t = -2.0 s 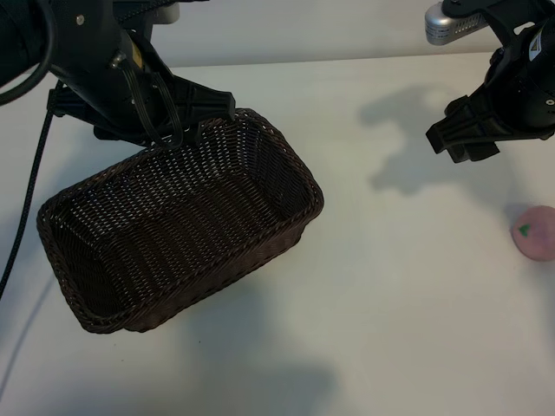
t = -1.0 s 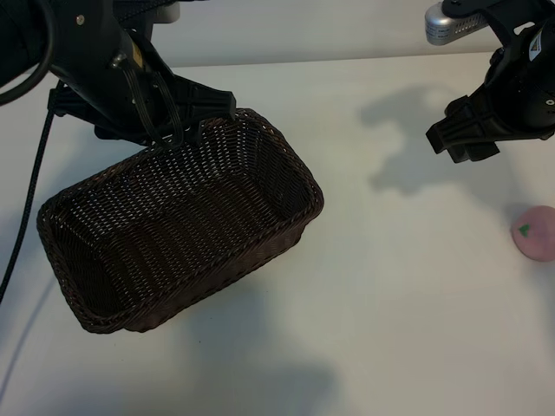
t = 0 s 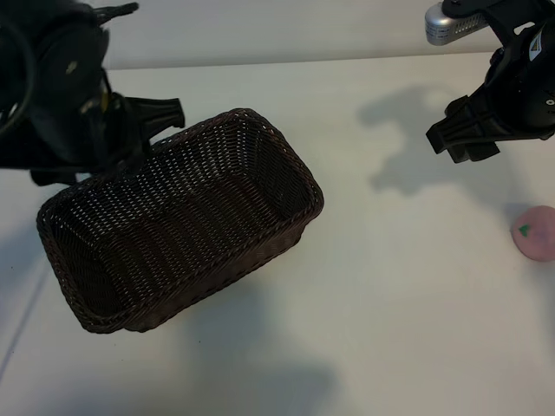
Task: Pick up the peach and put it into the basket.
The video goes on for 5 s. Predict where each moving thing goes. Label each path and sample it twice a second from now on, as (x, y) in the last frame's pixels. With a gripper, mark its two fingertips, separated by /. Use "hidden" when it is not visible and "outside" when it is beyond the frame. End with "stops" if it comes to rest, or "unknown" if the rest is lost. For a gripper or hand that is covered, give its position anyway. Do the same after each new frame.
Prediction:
dark brown wicker basket: (180, 220) (180, 220) (180, 220) (180, 220) (180, 220) (180, 220) (185, 217) (193, 211) (196, 208) (198, 204) (195, 195)
left gripper: (52, 184)/(135, 171) (13, 247)/(96, 232) (25, 281)/(103, 264) (31, 289)/(105, 266) (40, 295)/(108, 270) (40, 291)/(107, 265) (66, 289)/(111, 271) (84, 281)/(102, 273) (86, 273)/(100, 267) (83, 263)/(97, 257) (76, 252)/(90, 246)
right gripper: (460, 161)/(477, 159) (460, 161)/(477, 159) (460, 162)/(477, 161) (462, 166)/(479, 164) (462, 169)/(479, 167) (456, 172)/(473, 168) stops

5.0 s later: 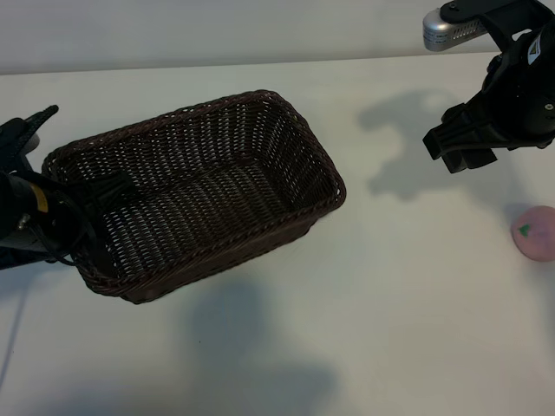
dark brown wicker basket: (195, 195) (221, 137) (252, 128) (286, 127) (315, 135) (314, 147) stops
left gripper: (76, 252)/(90, 246) (81, 182)/(97, 177) (115, 148)/(130, 143) (154, 133)/(169, 128) (189, 143)/(203, 137) (191, 152)/(204, 146) (179, 161)/(229, 146) (134, 140)/(196, 132) (23, 71)/(85, 61) outside outside

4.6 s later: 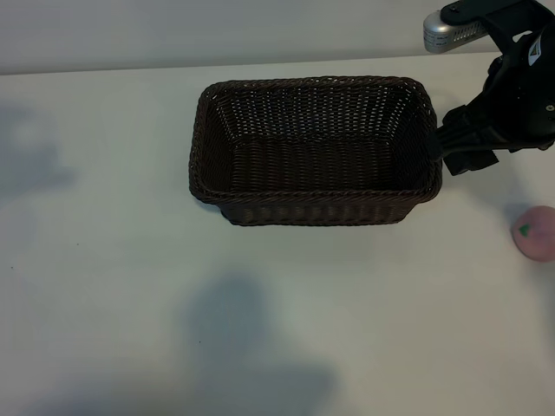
right gripper: (457, 173)/(474, 169) (457, 174)/(475, 170) (458, 174)/(475, 170) (458, 175)/(475, 171) (457, 171)/(474, 168) (456, 167)/(473, 164) (485, 171)/(501, 170) (539, 181)/(553, 182) (537, 207)/(553, 210) (530, 222)/(553, 226) (542, 232)/(553, 231)

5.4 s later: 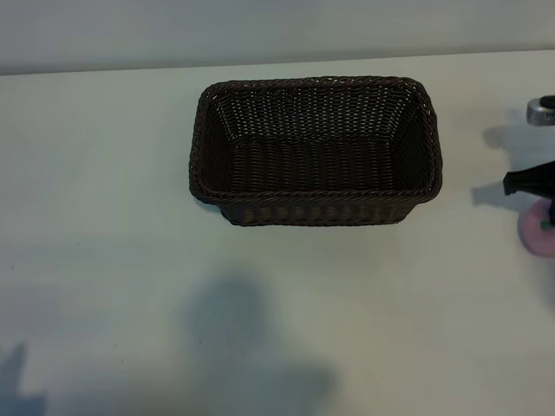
pink peach with green leaf: (546, 227) (553, 150) (496, 105) (452, 124) (408, 144) (363, 163) (356, 168) (352, 172) stops
right gripper: (552, 224)/(553, 223) outside (499, 99)/(523, 93) (450, 120)/(477, 114) (401, 140)/(431, 134) (352, 161)/(385, 155) (409, 110)/(452, 102) (471, 64)/(515, 55) (530, 52)/(547, 46) outside outside

